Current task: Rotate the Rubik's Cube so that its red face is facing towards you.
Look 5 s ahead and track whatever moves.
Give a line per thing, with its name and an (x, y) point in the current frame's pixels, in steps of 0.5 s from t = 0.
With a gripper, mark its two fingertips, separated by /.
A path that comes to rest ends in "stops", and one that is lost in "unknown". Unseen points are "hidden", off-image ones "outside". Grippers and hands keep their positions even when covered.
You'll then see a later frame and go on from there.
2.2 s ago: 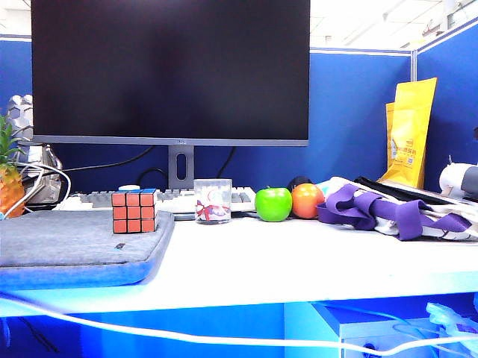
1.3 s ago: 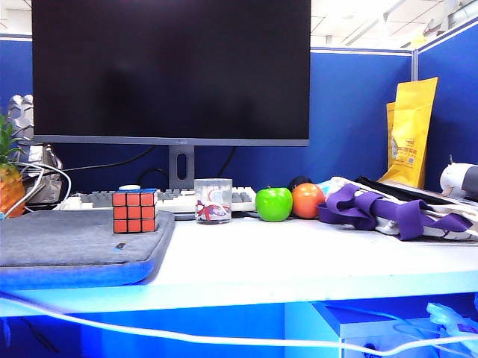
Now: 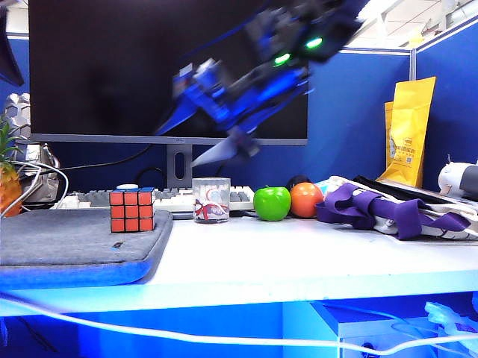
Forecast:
Rubik's Cube: (135, 211) (135, 211) (133, 211) (132, 203) (170, 119) (222, 35) (239, 9) (228, 151) (242, 213) (249, 218) (255, 219)
robot's left gripper: (24, 92)/(24, 92) (8, 98)/(8, 98) (24, 94)/(24, 94) (30, 92)/(30, 92) (58, 75)/(58, 75) outside outside (100, 18)/(100, 18) (98, 22)/(98, 22) stops
robot's right gripper: (156, 129)/(194, 160) (109, 164)/(154, 185) (115, 188)/(163, 200) (101, 216)/(136, 223) (153, 105)/(176, 131) outside outside (203, 155)/(225, 174) (216, 227)/(241, 234) (235, 229)/(260, 229) (240, 220)/(280, 218)

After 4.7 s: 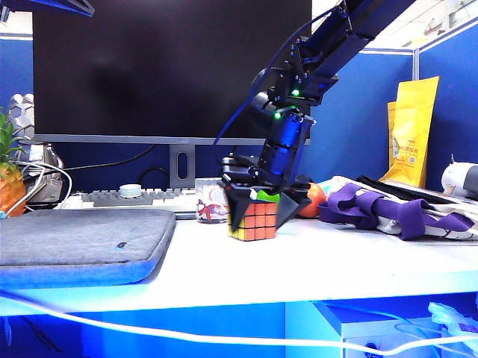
Rubik's Cube: (252, 219) (257, 219) (260, 219) (260, 219) (262, 219) (268, 217) (270, 217) (270, 217) (270, 216) (271, 214) (267, 213)
robot's left gripper: (98, 22)/(98, 22) (98, 23)/(98, 23) (100, 29)/(100, 29) (122, 43)/(122, 43) (124, 47)/(124, 47) stops
robot's right gripper: (232, 233)/(271, 232) (237, 183)/(276, 183) (241, 171)/(241, 171) (213, 206)/(213, 207) (239, 235)/(239, 235) (300, 232)/(300, 232) (269, 196)/(270, 196) (270, 199)/(270, 199) (274, 212)/(275, 212) (288, 204)/(288, 204) (279, 208)/(280, 208)

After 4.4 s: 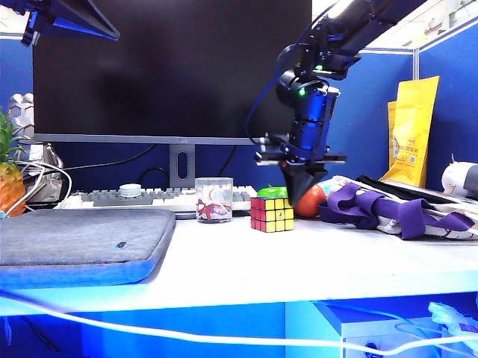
Rubik's Cube: (272, 214) (268, 213) (263, 213) (261, 213) (261, 213) (261, 213) (259, 213) (255, 214) stops
robot's left gripper: (123, 46)/(123, 46) (124, 46)/(124, 46) (126, 57)/(126, 57) (126, 55)/(126, 55) (126, 55)/(126, 55) (126, 56)/(126, 56) (126, 59)/(126, 59) (127, 59)/(127, 59) (128, 59)/(128, 59) (126, 62)/(126, 62) (125, 64)/(125, 64)
robot's right gripper: (290, 207)/(291, 206) (279, 212)/(279, 212) (274, 172)/(274, 172) (269, 180)/(270, 179) (263, 188)/(263, 188) (253, 194)/(253, 194) (248, 196)/(248, 196) (223, 202)/(223, 202) (218, 153)/(218, 153) (248, 165)/(249, 165) (250, 188)/(251, 188)

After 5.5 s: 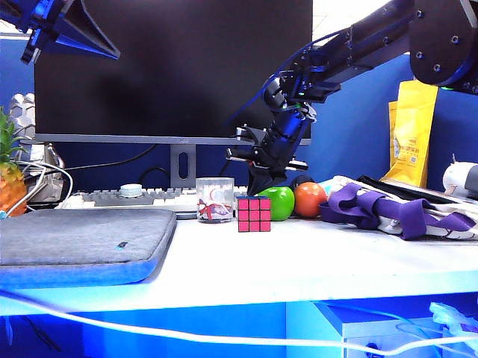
robot's left gripper: (124, 65)/(124, 65) (124, 66)/(124, 66) (122, 69)/(122, 69) outside outside outside outside outside outside outside outside
robot's right gripper: (248, 196)/(248, 196) (247, 205)/(247, 205) (241, 181)/(241, 181) (275, 30)/(275, 30) outside outside (330, 23)/(331, 23) (338, 37)/(339, 37) (338, 122)/(339, 122) (340, 124)/(341, 124) (332, 130)/(333, 130)

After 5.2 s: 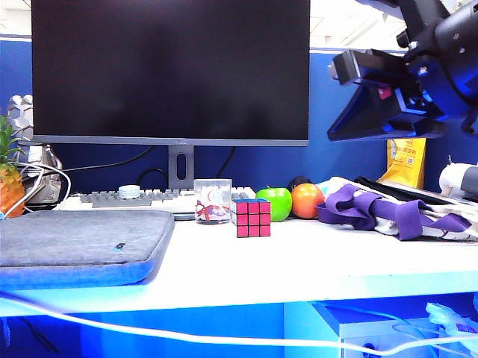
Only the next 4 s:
robot's right gripper: (332, 130)/(333, 130) (337, 112)/(337, 112) (418, 117)/(419, 117) outside outside outside outside outside outside

